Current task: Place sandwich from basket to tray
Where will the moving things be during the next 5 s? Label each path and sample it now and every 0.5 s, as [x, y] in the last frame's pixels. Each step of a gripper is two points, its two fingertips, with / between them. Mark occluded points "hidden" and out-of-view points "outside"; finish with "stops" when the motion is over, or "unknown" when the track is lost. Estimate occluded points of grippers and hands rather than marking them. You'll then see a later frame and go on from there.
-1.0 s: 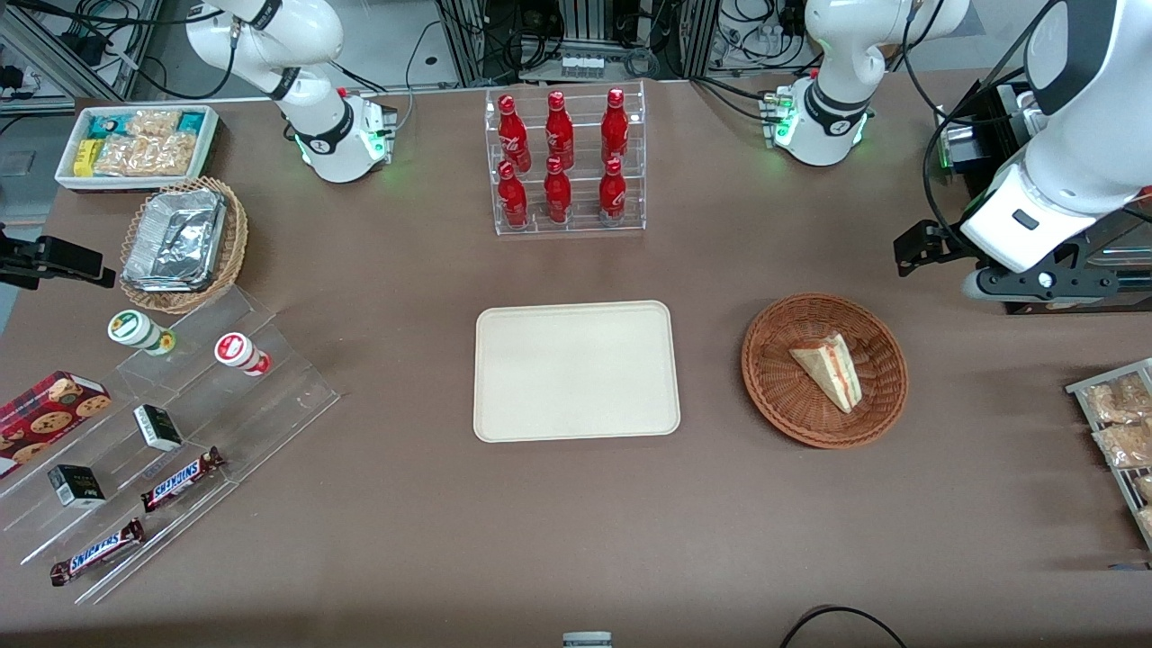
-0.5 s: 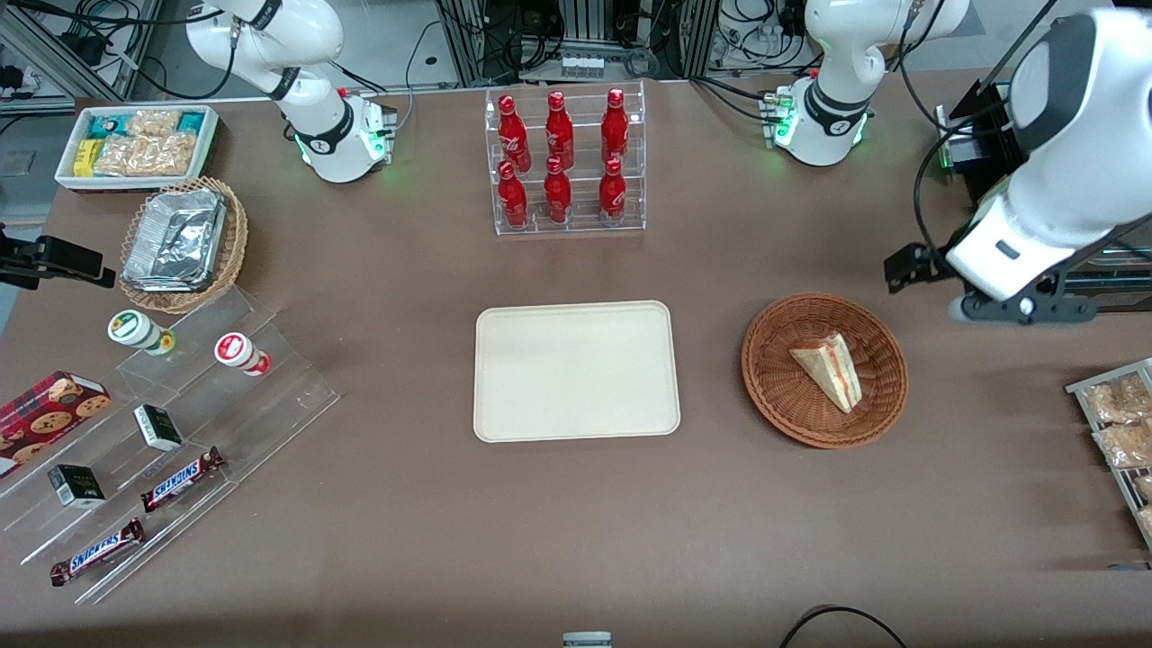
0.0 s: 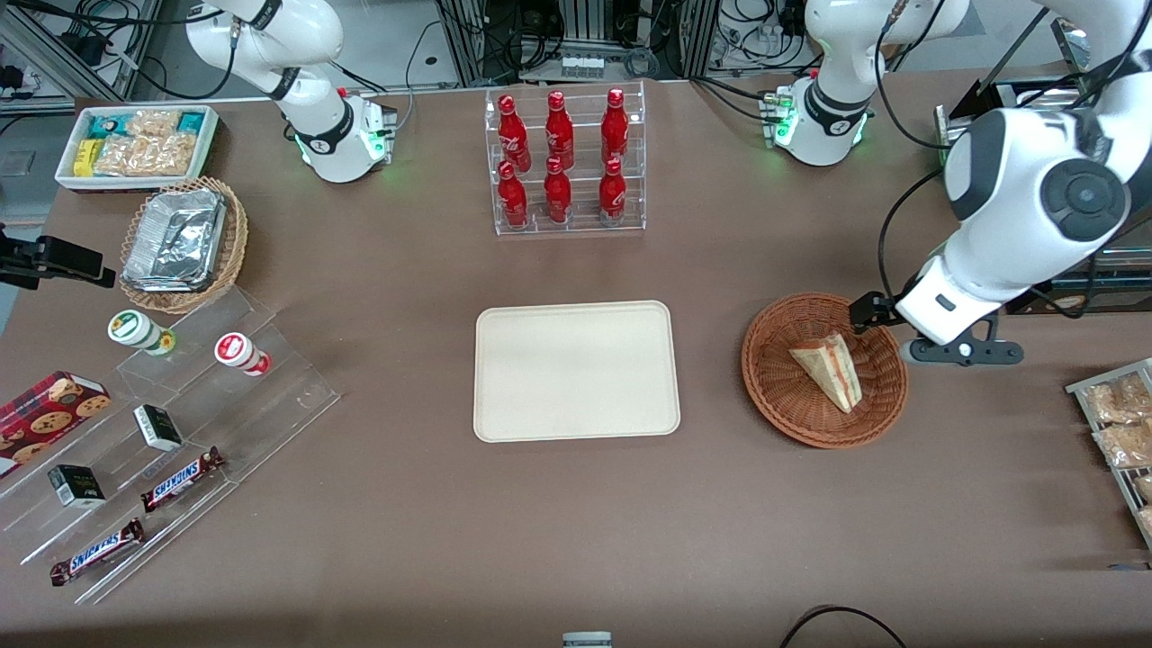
triangular wrapped sandwich: [828, 371] [828, 371] [828, 371] [828, 371] [828, 371] [831, 378] [811, 382] [738, 386] [656, 379] [613, 371] [602, 372]
gripper: [859, 329]/[920, 330] [834, 341]/[888, 338] [832, 361]/[872, 336] [826, 363]/[855, 330] [817, 363]/[846, 331] [821, 364]/[833, 351] [811, 362]/[818, 357] [730, 364]/[738, 360] [643, 351]/[651, 348] [600, 347]/[608, 344] [593, 349]/[601, 346]

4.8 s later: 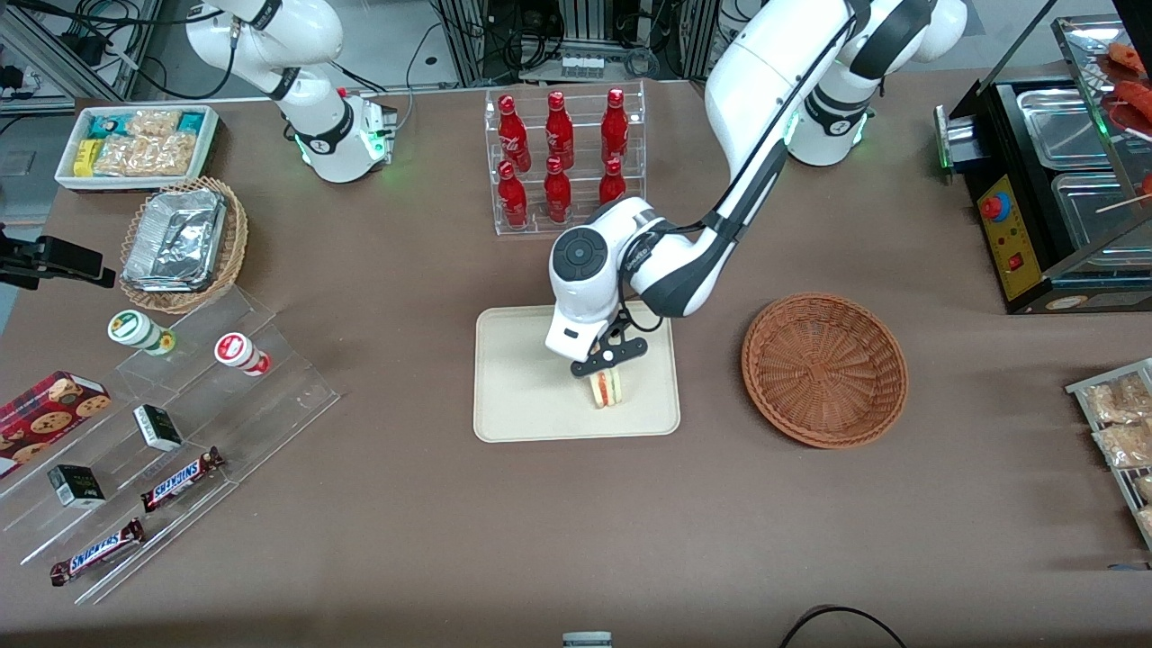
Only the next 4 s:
gripper: [594, 347]/[601, 344] [593, 351]/[600, 348] [576, 360]/[609, 346] [565, 358]/[612, 339] [594, 343]/[650, 331] [719, 361]/[782, 360] [821, 349]/[886, 358] [878, 308]/[948, 313] [939, 274]/[1012, 273]

